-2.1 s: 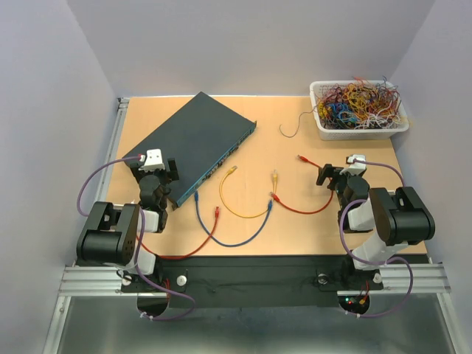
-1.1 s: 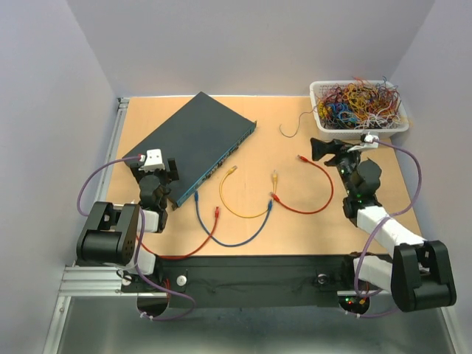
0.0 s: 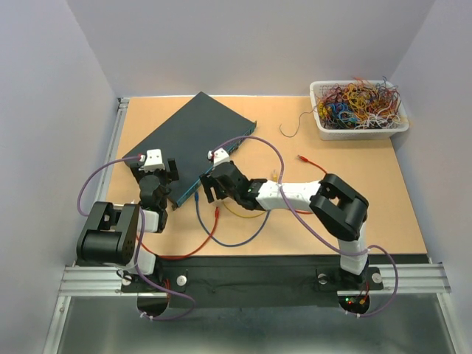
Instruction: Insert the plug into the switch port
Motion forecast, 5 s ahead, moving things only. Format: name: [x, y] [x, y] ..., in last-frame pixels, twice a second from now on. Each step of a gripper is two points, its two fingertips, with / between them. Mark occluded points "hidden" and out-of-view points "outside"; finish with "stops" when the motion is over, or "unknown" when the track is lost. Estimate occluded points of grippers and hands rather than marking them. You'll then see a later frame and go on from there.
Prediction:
blue network cable: [233, 221] [233, 221] [237, 214] [244, 202] [267, 191] [270, 198] [265, 205] [282, 190] [294, 184] [296, 175] [294, 164]
red network cable: [176, 232] [176, 232] [178, 232] [181, 232] [206, 228] [212, 226] stops
red network cable: [302, 185] [302, 185] [305, 183] [310, 180] [310, 180] [310, 180] [312, 179] [330, 173] [349, 171] [355, 170] [361, 168]
robot's left gripper: [145, 163]/[169, 160] [145, 163]/[169, 160] [145, 163]/[169, 160] [145, 163]/[169, 160] [145, 163]/[169, 160] [145, 163]/[169, 160] [145, 163]/[169, 160] [145, 163]/[169, 160] [140, 164]/[164, 159] [140, 115]/[162, 108] [155, 96]/[171, 90]
robot's right gripper: [206, 190]/[223, 182] [195, 200]/[208, 191] [193, 207]/[199, 202] [211, 204]/[212, 203] [239, 173]/[240, 172] [247, 194]/[247, 194] [238, 207]/[238, 206] [266, 180]/[266, 180] [273, 173]/[274, 173] [281, 162]/[282, 162] [261, 152]/[262, 152]

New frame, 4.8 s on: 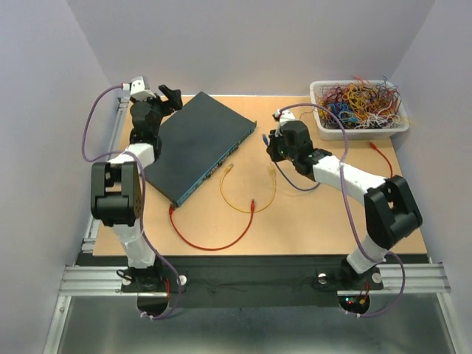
blue network cable: [294, 164] [292, 165] [286, 158] [283, 158] stops
robot's right gripper: [268, 150]/[268, 149] [256, 156]/[256, 156] [250, 150]/[250, 150] [246, 151]/[246, 151] [247, 151]/[248, 150] [248, 148]/[248, 148] [248, 152]/[248, 152] [248, 152]/[249, 152] [247, 149]/[247, 149] [247, 153]/[248, 152] [253, 150]/[253, 149]

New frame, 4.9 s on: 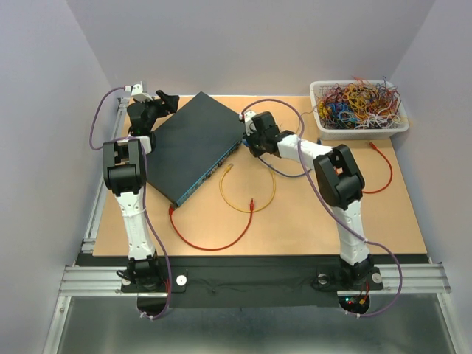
blue network cable: [282, 158] [282, 150] [283, 150] [285, 157] [282, 168] [279, 175] stops
robot's left gripper: [162, 99]/[177, 96] [162, 98]/[177, 95] [162, 101]/[177, 97] [168, 98]/[184, 95] [236, 130]/[251, 132] [247, 141]/[256, 142] [258, 142]/[258, 142] stops
robot's right gripper: [252, 150]/[252, 150] [252, 147]/[252, 147] [249, 148]/[249, 148] [252, 155]/[253, 155] [255, 162]/[256, 162] [259, 163]/[259, 163] [259, 166]/[259, 165] [253, 162]/[259, 158] [254, 162]/[259, 159] [254, 163]/[258, 160] [254, 161]/[260, 157]

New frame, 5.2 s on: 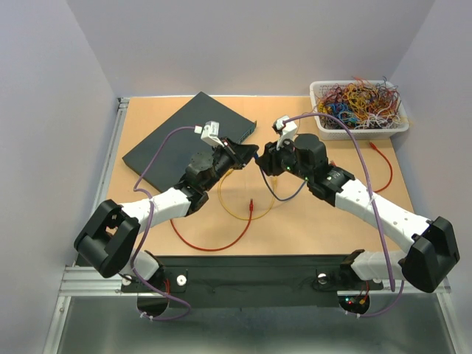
blue network cable: [282, 175] [281, 175] [281, 175] [289, 174] [297, 164] [291, 160] [288, 159] stops
robot's left gripper: [257, 145]/[257, 145] [257, 145]/[257, 145] [253, 145]/[253, 145] [217, 143]/[228, 138] [177, 114]/[192, 107] [194, 134]/[206, 129] [192, 120]/[210, 117] [190, 123]/[209, 121] [196, 121]/[216, 120] stops
robot's right gripper: [254, 161]/[260, 157] [255, 160]/[258, 158] [255, 159]/[257, 158] [256, 158]/[258, 158] [253, 147]/[255, 146] [248, 145]/[250, 144] [246, 146]/[248, 145] stops

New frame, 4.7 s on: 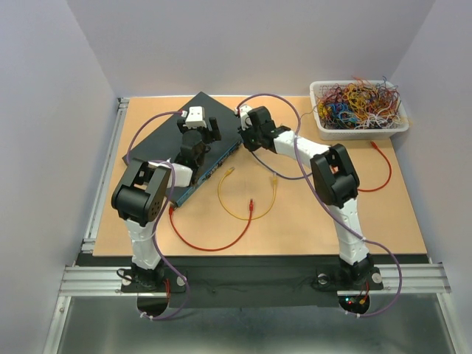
blue network cable: [285, 159] [285, 156] [285, 152] [285, 150] [287, 153] [290, 158] [290, 159] [289, 157] [289, 156] [292, 161] [294, 162]
dark network switch: [190, 148] [189, 147] [186, 146] [184, 145] [184, 145] [184, 145] [184, 145] [184, 145] [188, 146] [197, 149] [201, 150]
robot's left gripper: [196, 122]/[216, 121] [194, 121]/[213, 120] [193, 121]/[213, 120] [193, 110]/[214, 108] [143, 71]/[160, 62] [148, 96]/[162, 87] [164, 107]/[174, 99] [173, 110]/[183, 104] [177, 110]/[187, 106] [201, 112]/[211, 109] [199, 110]/[209, 107]
robot's right gripper: [243, 146]/[244, 145] [243, 146]/[245, 145] [241, 139]/[242, 138] [239, 137]/[240, 136] [245, 147]/[246, 146] [248, 141]/[249, 140] [251, 146]/[252, 145] [247, 144]/[248, 143] [247, 144]/[249, 143] [258, 156]/[259, 155] [261, 150]/[263, 150]

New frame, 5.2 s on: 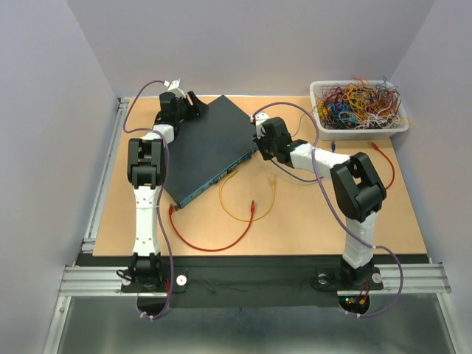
robot's right gripper: [261, 151]/[262, 150] [259, 153]/[260, 152] [258, 154]/[259, 153] [257, 155]/[258, 154] [260, 155]/[262, 154] [258, 156]/[259, 155] [257, 155]/[258, 154] [256, 153]/[258, 152] [253, 147]/[255, 147] [257, 161]/[259, 160] [255, 172]/[261, 169]

